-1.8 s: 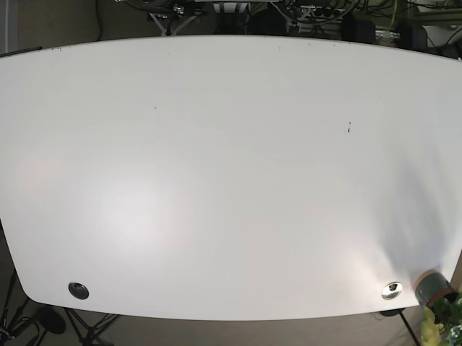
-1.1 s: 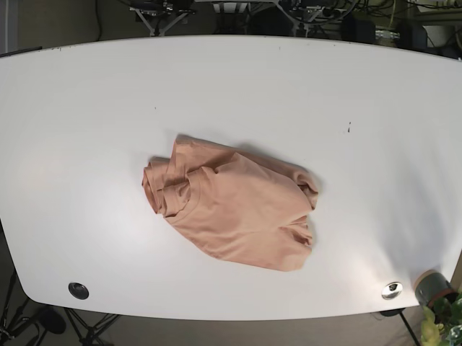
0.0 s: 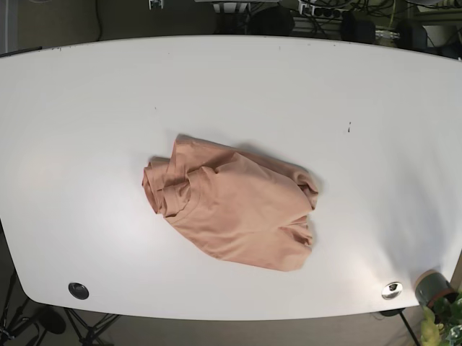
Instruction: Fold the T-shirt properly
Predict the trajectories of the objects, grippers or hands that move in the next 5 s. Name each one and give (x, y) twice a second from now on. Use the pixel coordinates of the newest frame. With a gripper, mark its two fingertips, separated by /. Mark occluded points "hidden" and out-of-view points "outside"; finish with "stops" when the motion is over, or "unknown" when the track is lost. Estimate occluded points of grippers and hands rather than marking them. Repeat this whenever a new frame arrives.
robot's left gripper: outside outside outside (345, 10)/(319, 7) (347, 24)/(321, 21) (351, 71)/(325, 68) (358, 106)/(331, 103) (357, 117)/(330, 115) (353, 129)/(326, 126) (346, 131)/(319, 128) (344, 126)/(318, 123)
robot's right gripper: outside outside outside (161, 2)/(131, 7) (156, 37)/(125, 42) (171, 75)/(140, 82) (188, 111)/(156, 119) (196, 160)/(164, 168) (194, 197)/(164, 206) (174, 227)/(146, 231) (178, 233)/(152, 235)

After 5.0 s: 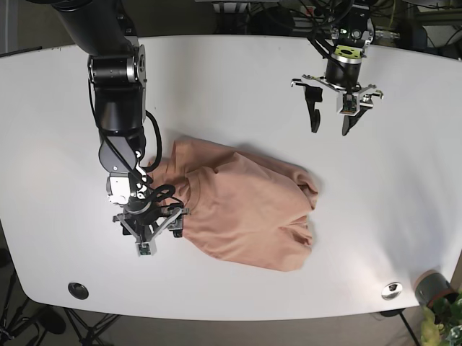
peach T-shirt: (235, 203) (235, 203) (235, 203) (236, 203) (237, 203) (210, 217) (183, 230) (181, 241) (216, 250) (231, 246) (235, 234)
robot's left gripper: (344, 126)/(318, 123) (344, 125)/(318, 122) (344, 125)/(318, 122) (343, 122)/(318, 119) (343, 121)/(318, 118) (333, 127)/(307, 124) (310, 126)/(284, 121) (306, 128)/(280, 122) (291, 131)/(266, 124) (283, 138)/(257, 130) (285, 140)/(259, 132)
robot's right gripper: (178, 233)/(152, 235) (179, 229)/(154, 229) (195, 222)/(170, 223) (191, 222)/(174, 223) (183, 222)/(181, 222) (179, 242)/(176, 242) (171, 283)/(168, 284) (187, 292)/(184, 293) (216, 337)/(212, 339) outside (239, 310)/(236, 313)

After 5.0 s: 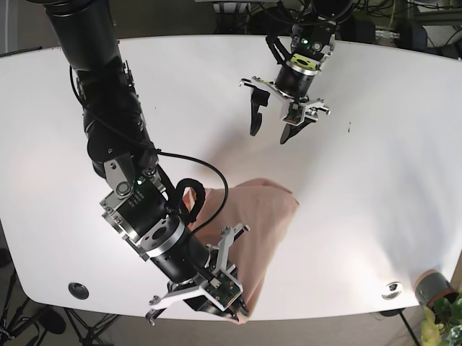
peach T-shirt: (235, 234) (231, 212) (227, 190) (226, 212) (222, 227) (218, 236) (214, 245) (211, 249) (212, 249) stops
robot's left gripper: (285, 140)/(259, 132) (293, 125)/(269, 116) (284, 133)/(260, 126) (262, 139)/(238, 130) (229, 154)/(206, 144) (234, 156)/(211, 147) (262, 160)/(238, 153) (258, 177)/(234, 170) (253, 174)/(229, 166) (242, 178)/(214, 168) (234, 178)/(223, 174)
robot's right gripper: (239, 310)/(236, 313) (230, 240)/(227, 242) (218, 252)/(215, 254) (214, 308)/(211, 311) (217, 334)/(213, 337) outside outside outside outside outside outside

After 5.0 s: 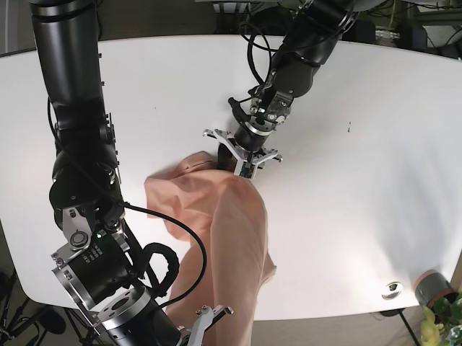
peach T-shirt: (215, 250) (209, 249) (215, 256) (249, 276) (237, 268) (212, 253) (203, 246) (205, 245) (209, 245) stops
robot's left gripper: (234, 178)/(223, 174) (239, 170)/(237, 169) (296, 199)/(293, 199) (364, 254)/(361, 254) (430, 278)/(427, 278) (416, 230)/(414, 231) (376, 222)/(341, 227) (353, 244)/(323, 253) (328, 244)/(298, 250) (311, 238)/(282, 244) (304, 234)/(299, 235)
robot's right gripper: outside outside outside outside outside (105, 325)/(103, 325) (112, 301)/(109, 302) (115, 301)/(113, 302) (122, 298)/(119, 299) (127, 296)/(124, 297) (129, 293)/(126, 294)

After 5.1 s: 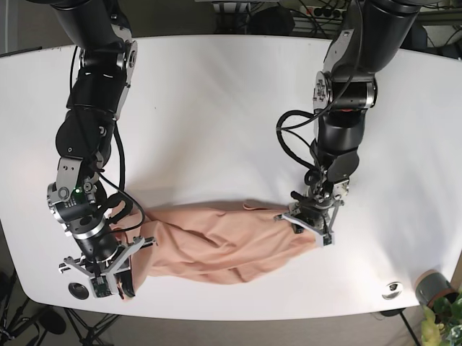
peach T-shirt: (209, 244) (227, 223) (235, 209) (241, 202) (244, 200) (244, 200) (244, 200) (244, 200) (249, 201) (258, 213) (283, 277)
robot's left gripper: (307, 229)/(302, 230) (345, 201)/(344, 201) (382, 210)/(382, 210) (380, 162)/(367, 164) (390, 181)/(360, 187) (390, 193)/(363, 202) (386, 194)/(362, 205) (361, 196)/(358, 197) (372, 190)/(371, 190) (395, 230)/(394, 230) (430, 301)/(429, 301)
robot's right gripper: (129, 293)/(126, 294) (123, 278)/(120, 278) (110, 258)/(107, 259) (115, 243)/(112, 244) (122, 242)/(119, 242) (121, 242)/(118, 243) (121, 243)/(118, 243) (120, 246)/(117, 247) (118, 249)/(115, 250) (98, 282)/(95, 282) outside

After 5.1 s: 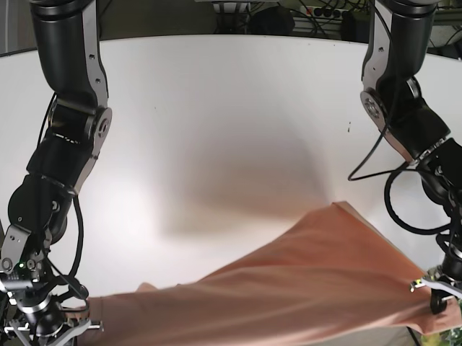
peach T-shirt: (289, 292) (303, 324) (263, 261) (256, 193) (255, 171) (253, 149) (253, 139) (254, 136) (254, 133) stops
robot's left gripper: (441, 316)/(440, 317) outside (436, 279)/(435, 279) (419, 199)/(418, 199) (416, 150)/(415, 150) (417, 120)/(416, 120) (417, 114)/(416, 114) (428, 118)/(406, 115) (436, 137)/(413, 132) (447, 129)/(423, 124) (448, 120)/(425, 116)
robot's right gripper: outside outside (87, 301)/(84, 301) (86, 219)/(84, 219) (91, 170)/(89, 169) (102, 131)/(100, 131) (119, 108)/(98, 104) (122, 126)/(98, 120) (112, 140)/(90, 130) (132, 147)/(114, 141) (135, 150)/(121, 143)

